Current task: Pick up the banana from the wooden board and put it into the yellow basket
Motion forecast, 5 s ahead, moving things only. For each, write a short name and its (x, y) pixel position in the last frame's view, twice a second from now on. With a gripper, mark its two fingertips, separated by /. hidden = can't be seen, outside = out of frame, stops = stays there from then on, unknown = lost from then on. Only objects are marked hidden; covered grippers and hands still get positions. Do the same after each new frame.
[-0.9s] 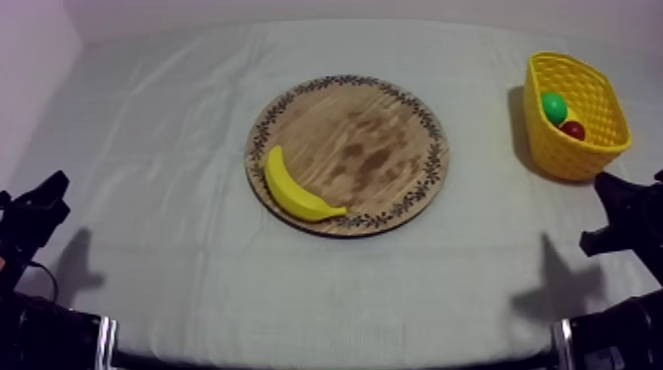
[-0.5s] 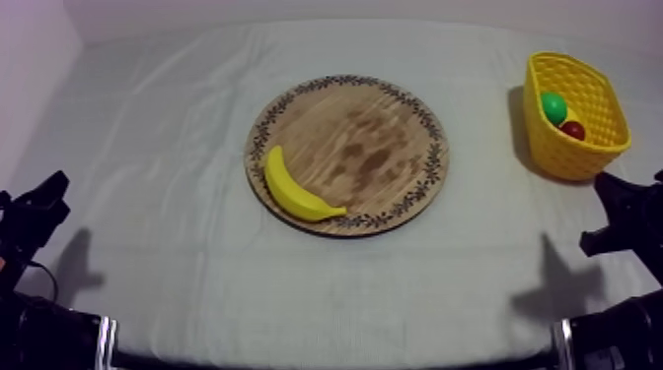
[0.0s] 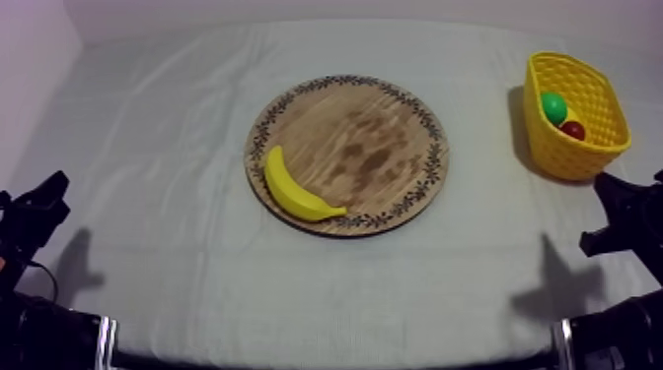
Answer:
yellow banana: (296, 193) (296, 193) (296, 193) (296, 193) (296, 193) (296, 193) (296, 193) (296, 193) (296, 193) (298, 193) (307, 175)
robot's right gripper: (606, 190)/(607, 190) (601, 193)/(601, 193) (611, 165)/(612, 165) (623, 45)/(623, 45) (503, 10)/(503, 9) (385, 100)/(386, 100) (332, 141)/(368, 103) (297, 168)/(352, 114) (287, 190)/(337, 143) (290, 199)/(334, 155) (303, 191)/(323, 168)

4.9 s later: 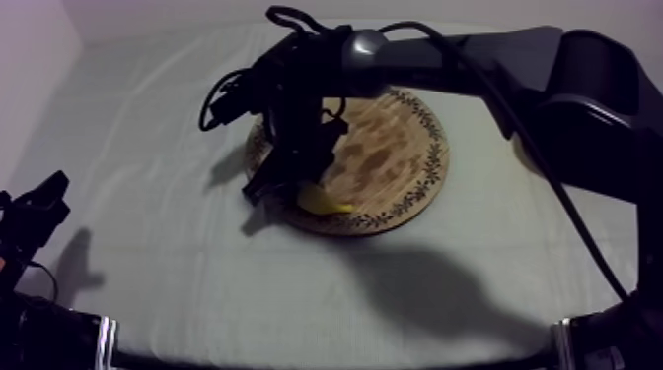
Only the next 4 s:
yellow banana: (302, 190) (328, 113) (410, 69) (532, 45) (584, 90) (584, 129) stops
robot's right gripper: (301, 192)/(324, 166) (308, 142)/(330, 121) (409, 10)/(437, 1) (546, 7)/(572, 8) (582, 43)/(621, 49) (611, 24)/(647, 30) (656, 46)/outside (642, 131)/(643, 131) (602, 198)/(603, 198)

